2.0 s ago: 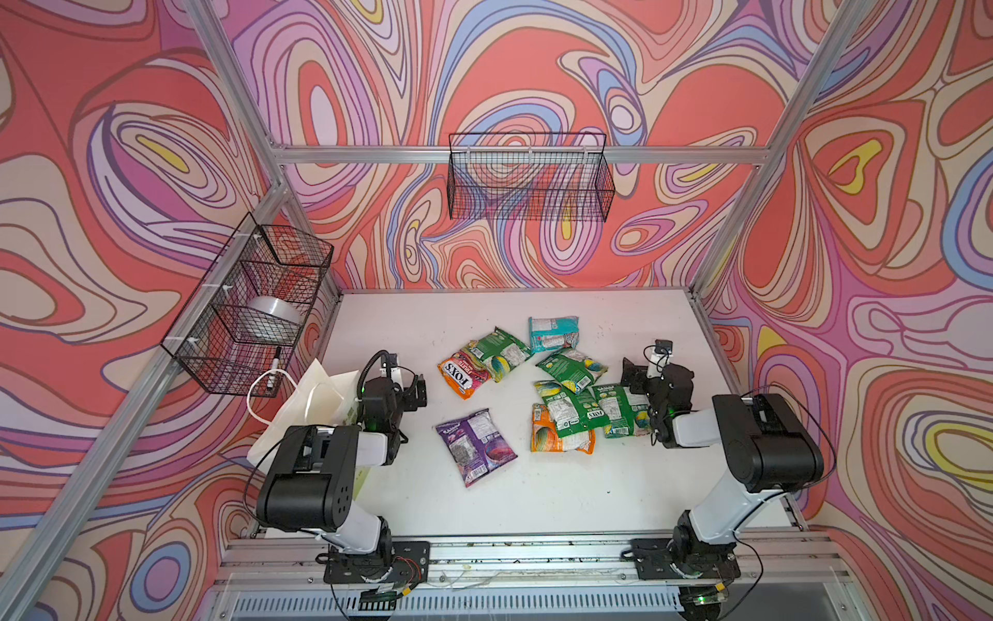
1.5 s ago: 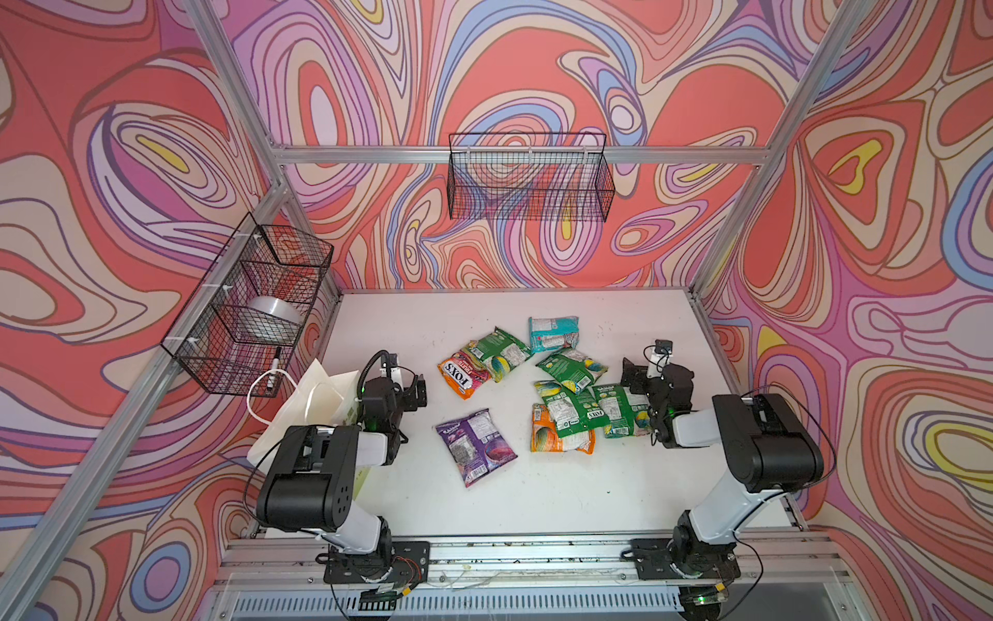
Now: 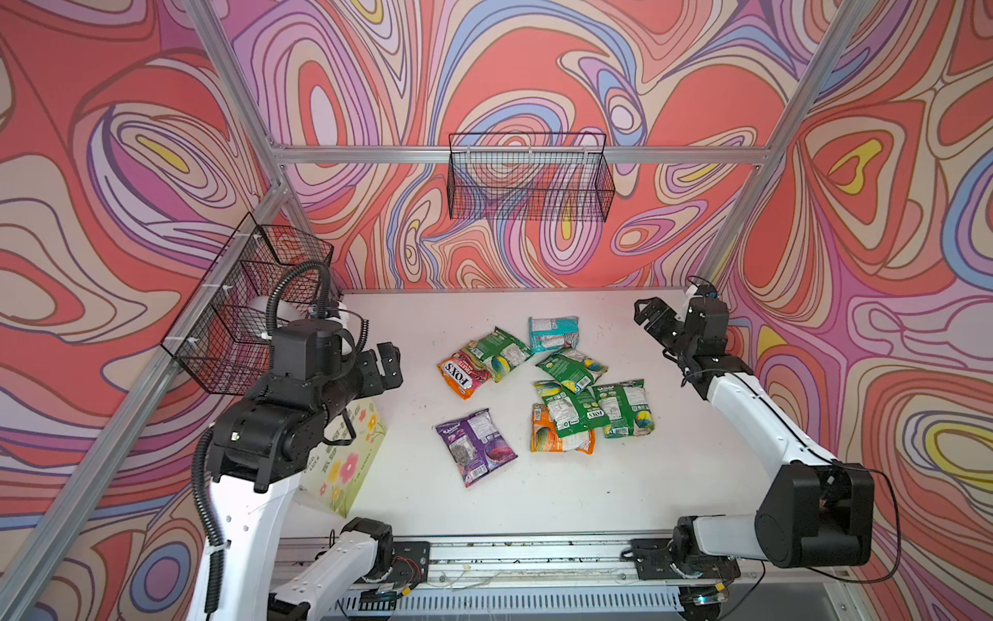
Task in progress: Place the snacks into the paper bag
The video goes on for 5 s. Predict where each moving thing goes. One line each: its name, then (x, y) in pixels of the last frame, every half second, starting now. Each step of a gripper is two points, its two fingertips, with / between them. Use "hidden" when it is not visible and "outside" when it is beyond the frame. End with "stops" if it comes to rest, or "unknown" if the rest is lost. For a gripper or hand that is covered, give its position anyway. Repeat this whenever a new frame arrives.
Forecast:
white paper bag: (323, 435) (323, 435) (323, 435) (351, 421) (392, 357) (407, 329) (407, 328) (407, 328) (407, 335) (405, 350) (403, 360)
robot's left gripper: (345, 364)/(397, 352) (276, 408)/(339, 390) (296, 414)/(339, 404) (354, 348)/(354, 348) (400, 281)/(400, 281) (370, 271)/(419, 264) (363, 320)/(404, 305) (362, 300)/(394, 290) (379, 299)/(381, 299) (376, 325)/(376, 325) (376, 344)/(376, 344)
robot's right gripper: (637, 302)/(661, 324) (602, 313)/(627, 331) (585, 321)/(611, 337) (584, 322)/(609, 338) (563, 326)/(587, 341) (568, 326)/(594, 340) (597, 315)/(626, 326) (598, 334)/(628, 345) (599, 338)/(629, 351) (596, 372)/(629, 387) (637, 389)/(665, 414)

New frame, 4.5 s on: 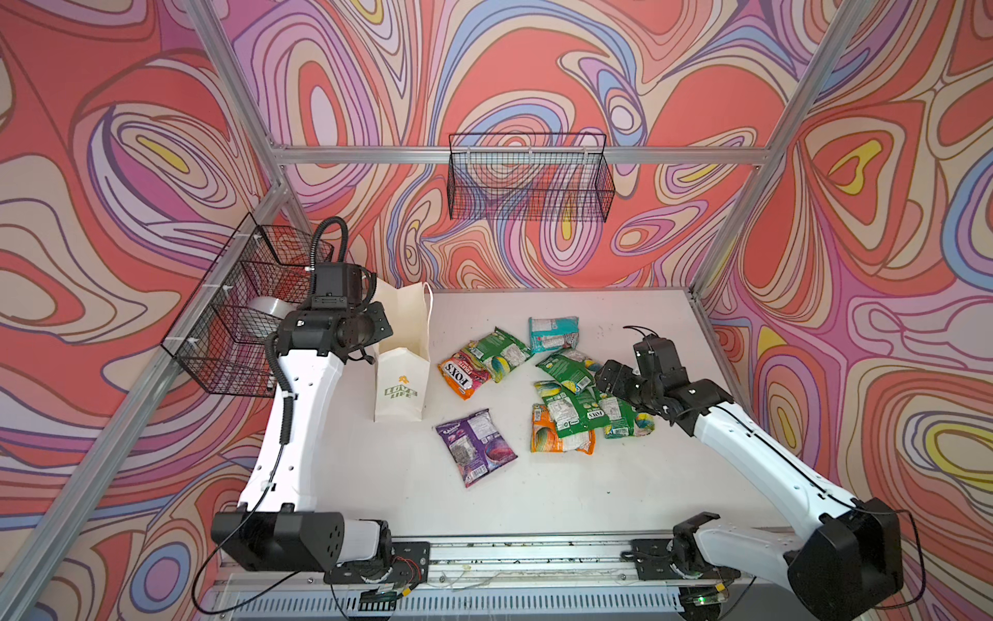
white paper bag: (403, 352) (403, 361) (403, 366) (407, 365) (411, 365) (411, 365) (413, 365) (413, 367) (413, 369) (409, 372) (403, 374)
green snack packet: (624, 408) (624, 408) (623, 409) (618, 409) (619, 406) (637, 361) (556, 289) (495, 299) (434, 309) (420, 325) (414, 337)
robot's left gripper: (374, 326)/(374, 326) (376, 346)/(377, 345) (377, 346)/(378, 346) (382, 345)/(382, 344) (386, 345)/(386, 344) stops
robot's right gripper: (597, 375)/(631, 391) (638, 388)/(666, 414) (630, 388)/(651, 409) (624, 400)/(636, 413) (632, 398)/(633, 399) (650, 348)/(651, 349) (561, 272)/(562, 273) (458, 255)/(458, 256) (419, 295)/(420, 295) (429, 312)/(430, 312) (415, 327)/(420, 327)

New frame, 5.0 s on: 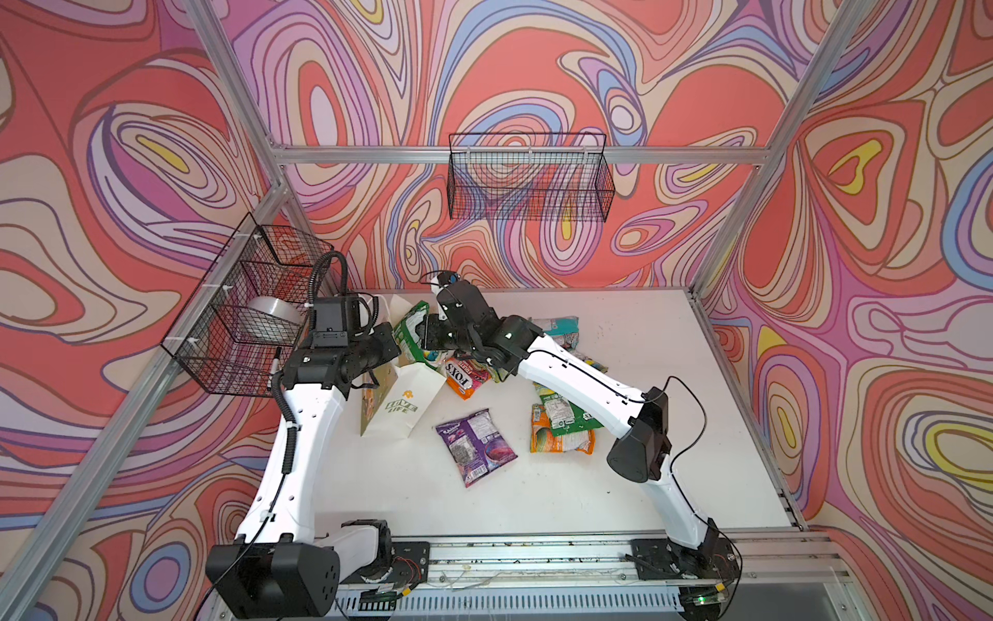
white paper bag: (403, 374) (403, 374) (416, 360) (422, 358) (411, 367) (411, 367) (411, 368) (412, 368) (418, 369) (424, 374) (427, 377)
purple snack packet: (475, 446) (475, 446) (475, 446) (475, 446) (475, 445) (473, 445) (472, 444) (472, 439) (481, 424) (498, 390) (486, 324)
robot's right gripper: (417, 327)/(420, 327) (393, 323)/(415, 321) (453, 308)/(495, 298) (479, 358)/(518, 346) (474, 433)/(507, 424) (466, 458)/(499, 446) (467, 460)/(500, 445) (472, 454)/(484, 449) (484, 445)/(488, 444) (506, 402)/(509, 402) (498, 335)/(502, 334)

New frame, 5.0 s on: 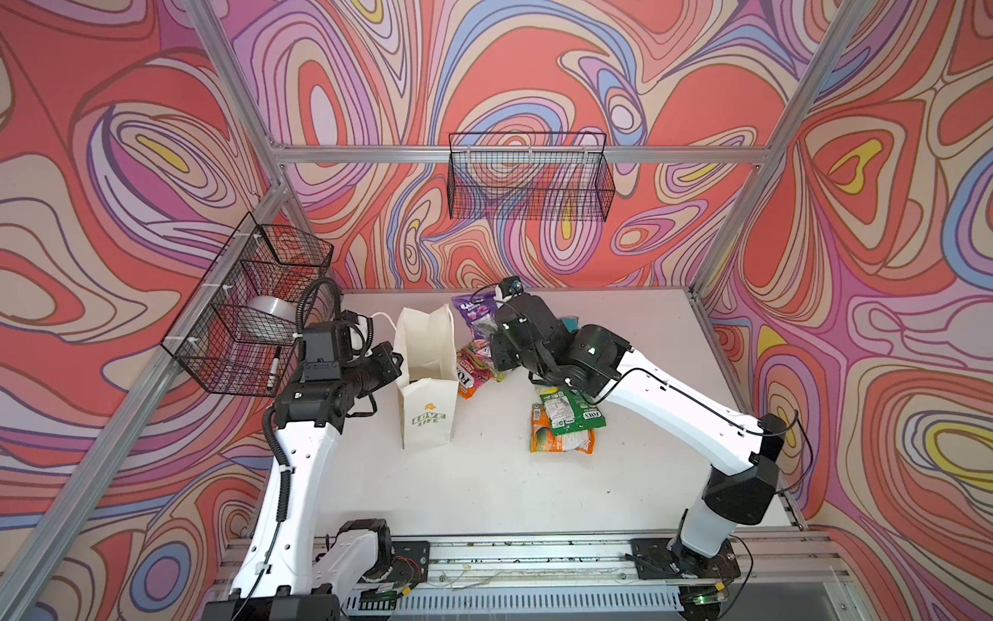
purple snack packet: (486, 324) (425, 276) (403, 332) (418, 341) (423, 343) (422, 352) (419, 362) (417, 371) (411, 374) stops
robot's left gripper: (400, 359)/(400, 358) (399, 358)/(399, 358) (398, 357)/(398, 357) (397, 357)/(398, 357) (397, 357)/(397, 357) (397, 357)/(398, 356) (396, 357)/(397, 357) (389, 358)/(390, 358) (376, 368)/(376, 367) stops
robot's right gripper: (498, 335)/(502, 334) (435, 290)/(440, 289) (412, 341)/(416, 340) (431, 348)/(434, 347) (436, 348)/(439, 348) (420, 349)/(440, 345) (411, 333)/(448, 320) (469, 323)/(515, 309) (538, 334)/(577, 335) (572, 337)/(602, 351) (558, 329)/(582, 343)

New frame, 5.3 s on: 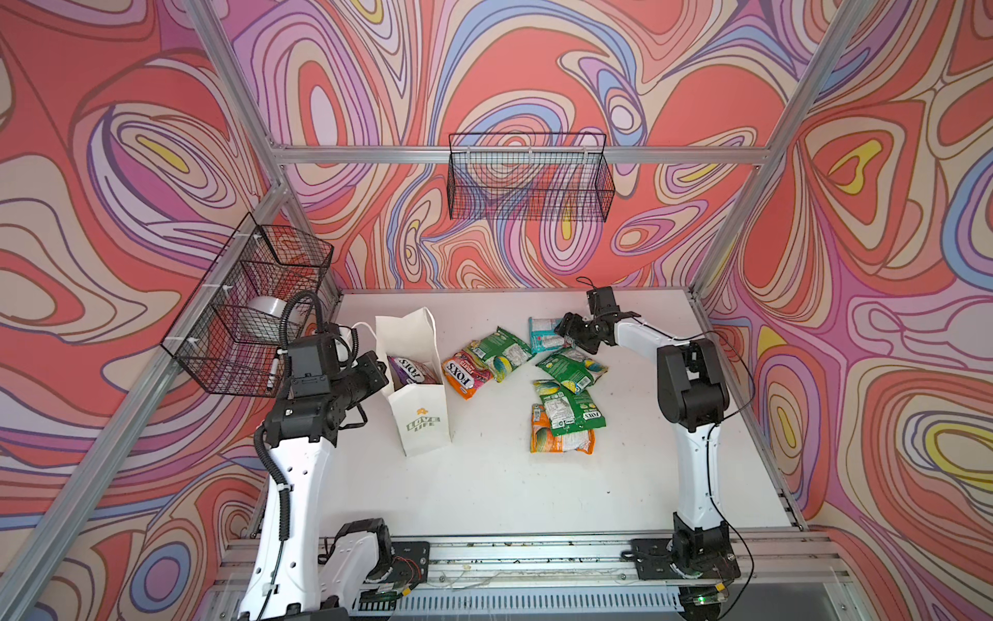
teal snack packet: (554, 334) (549, 332) (553, 335) (557, 338) (529, 314) (479, 290) (431, 298) (425, 334) (427, 355) (434, 371) (434, 374)
robot's right gripper: (555, 330)/(575, 343) (559, 335)/(565, 339) (564, 339)/(565, 340) (566, 332)/(567, 332) (545, 311)/(545, 312) (495, 280)/(497, 280) (436, 303)/(437, 303) (431, 332)/(432, 332) (428, 346)/(429, 345) (414, 347)/(430, 342) (404, 341)/(435, 328)

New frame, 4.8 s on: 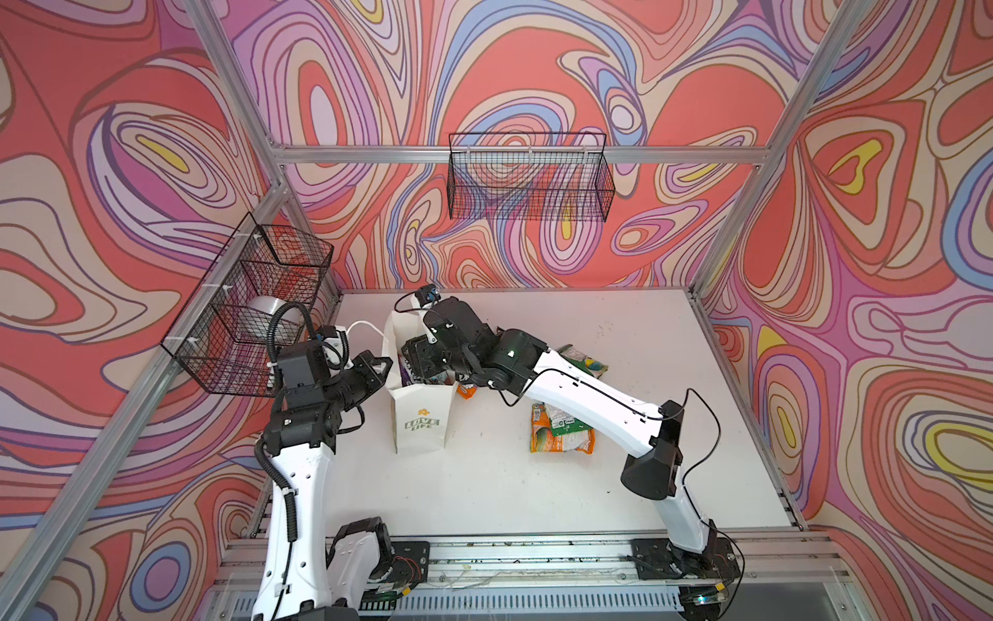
green snack packet: (571, 368) hidden (571, 368) (571, 368) (571, 368) (568, 366) (561, 361) (554, 352) (545, 326) (516, 299) (462, 291)
robot's right gripper: (403, 349)/(428, 340) (426, 314)/(468, 297) (549, 289)/(590, 293) (605, 350)/(628, 373) (591, 356)/(607, 377) (572, 360)/(584, 377) (569, 362)/(572, 366) (562, 351)/(564, 354) (557, 325)/(559, 327) (528, 299)/(531, 300) (469, 296)/(473, 296)

